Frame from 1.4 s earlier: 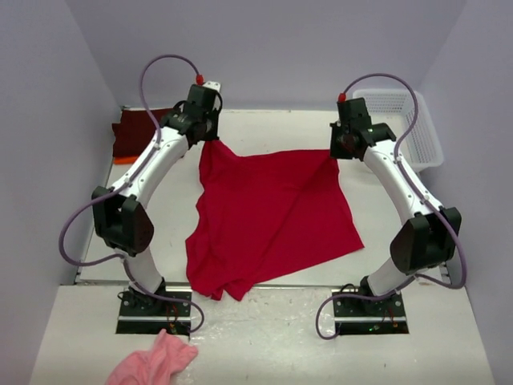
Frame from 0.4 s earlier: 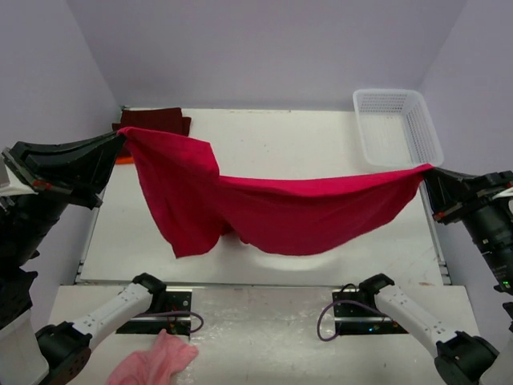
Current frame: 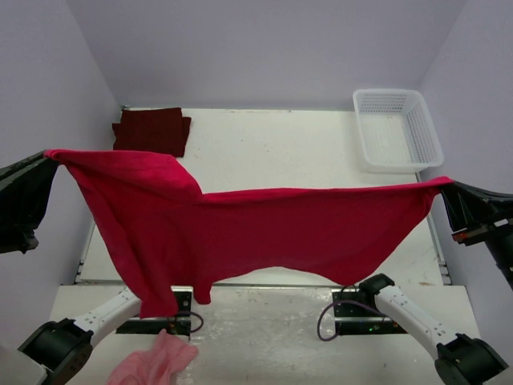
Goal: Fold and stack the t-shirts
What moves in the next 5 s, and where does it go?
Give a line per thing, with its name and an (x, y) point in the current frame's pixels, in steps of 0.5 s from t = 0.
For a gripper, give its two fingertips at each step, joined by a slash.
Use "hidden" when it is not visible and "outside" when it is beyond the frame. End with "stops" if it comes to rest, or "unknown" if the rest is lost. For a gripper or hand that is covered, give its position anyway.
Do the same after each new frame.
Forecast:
red t-shirt: (231, 225) (245, 221) (259, 217) (258, 191) (247, 151) (230, 211) (253, 224) (260, 208) (264, 201) (270, 185) (272, 188)
robot's left gripper: (52, 150)/(52, 150) (98, 106)/(98, 106) (203, 109)/(203, 109) (211, 116)/(211, 116) (135, 79)/(135, 79) (112, 84)/(112, 84) (221, 138)/(221, 138) (209, 130)/(209, 130) (208, 126)/(208, 126) (205, 113)/(205, 113) (221, 124)/(221, 124)
robot's right gripper: (442, 173)/(442, 173) (437, 153)/(437, 153) (354, 143)/(354, 143) (339, 136)/(339, 136) (390, 95)/(390, 95) (372, 105)/(372, 105) (317, 140)/(317, 140) (334, 136)/(334, 136) (349, 132)/(349, 132) (346, 112)/(346, 112) (342, 126)/(342, 126)

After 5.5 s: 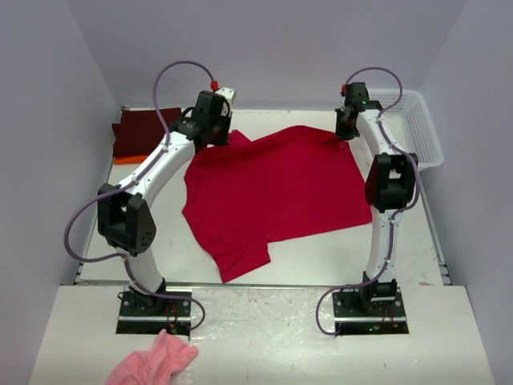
red t-shirt: (273, 191) (273, 199) (273, 201) (273, 204) (273, 205) (273, 205) (273, 205) (273, 205) (262, 205) (255, 203) (253, 202)
robot's left gripper: (224, 138)/(224, 138) (222, 157)/(222, 157) (221, 160)/(221, 160) (220, 171)/(225, 172) (213, 170)/(215, 170) (222, 177)/(222, 177) (211, 175)/(211, 175) (205, 182)/(205, 182) (192, 181)/(192, 181) (185, 174)/(185, 174) (212, 173)/(212, 173)
robot's right gripper: (341, 140)/(341, 140) (348, 140)/(348, 140) (350, 144)/(350, 144) (343, 155)/(361, 156) (333, 144)/(358, 146) (317, 160)/(317, 160) (307, 164)/(307, 164) (309, 166)/(309, 166) (310, 168)/(310, 168) (314, 181)/(314, 181) (318, 188)/(318, 188)

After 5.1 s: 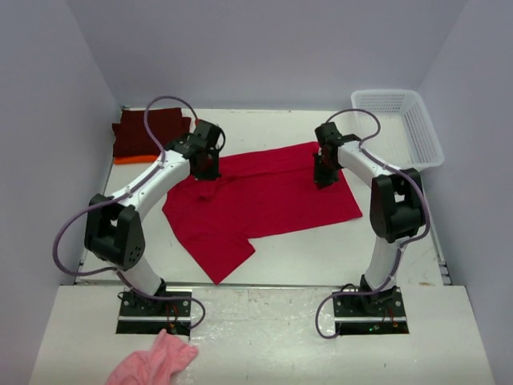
robot's left gripper: (213, 179)/(213, 179) (213, 185)/(213, 185) (210, 192)/(213, 192) (202, 198)/(207, 198) (204, 200)/(204, 200) (201, 190)/(205, 191) (208, 191)/(213, 192) (209, 194)/(216, 195) (208, 191)/(212, 192) (207, 191)/(208, 191) (202, 192)/(202, 192)
robot's right gripper: (318, 188)/(318, 188) (311, 180)/(314, 180) (308, 187)/(311, 188) (306, 182)/(310, 182) (307, 185)/(310, 185) (305, 186)/(308, 187) stops

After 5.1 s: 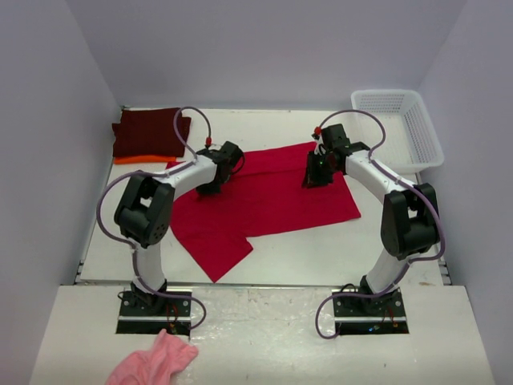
red t-shirt: (252, 201) (252, 201) (252, 201) (252, 201) (252, 202) (252, 203) (252, 205) (250, 208) (247, 214) stops
robot's left gripper: (199, 192)/(199, 192) (192, 206)/(192, 206) (191, 201)/(200, 201) (230, 179)/(230, 179) (246, 177)/(246, 177) (240, 185)/(240, 185) (239, 187)/(239, 187) (232, 195)/(232, 195) (227, 201)/(227, 201) (230, 197)/(230, 197) (239, 178)/(239, 178)
robot's right gripper: (303, 186)/(306, 186) (302, 186)/(305, 186) (303, 172)/(308, 172) (314, 149)/(315, 149) (315, 156)/(330, 159) (324, 185)/(324, 185) (321, 194)/(321, 194) (316, 204)/(316, 204) (308, 221)/(308, 221) (302, 189)/(311, 190) (312, 184)/(322, 190)

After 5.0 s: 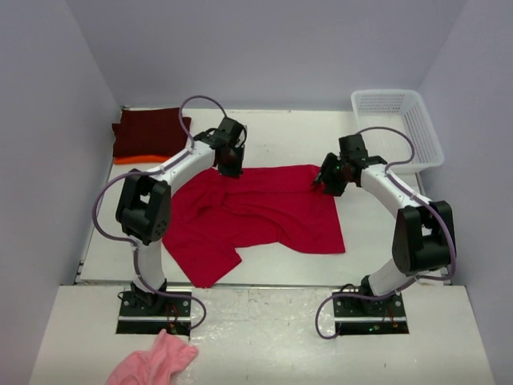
robot's right gripper: (312, 184)/(322, 190) (308, 175)/(318, 182) (321, 181)/(332, 187) (317, 186)/(325, 190) (315, 164)/(318, 165) (312, 172)/(321, 175) (319, 187)/(322, 187) (319, 171)/(319, 171) (303, 165)/(322, 167) (305, 178)/(322, 181) (308, 172)/(316, 173)

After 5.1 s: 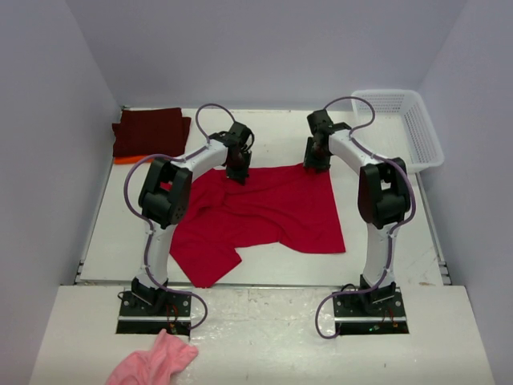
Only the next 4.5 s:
robot's right gripper: (308, 171)/(316, 173) (308, 173)/(317, 175) (309, 179)/(316, 180) (312, 176)/(313, 176) (311, 177)/(315, 178) (311, 182)/(313, 182) (312, 175)/(312, 175) (312, 177)/(315, 178) (312, 184)/(318, 185) (312, 179)/(313, 179)

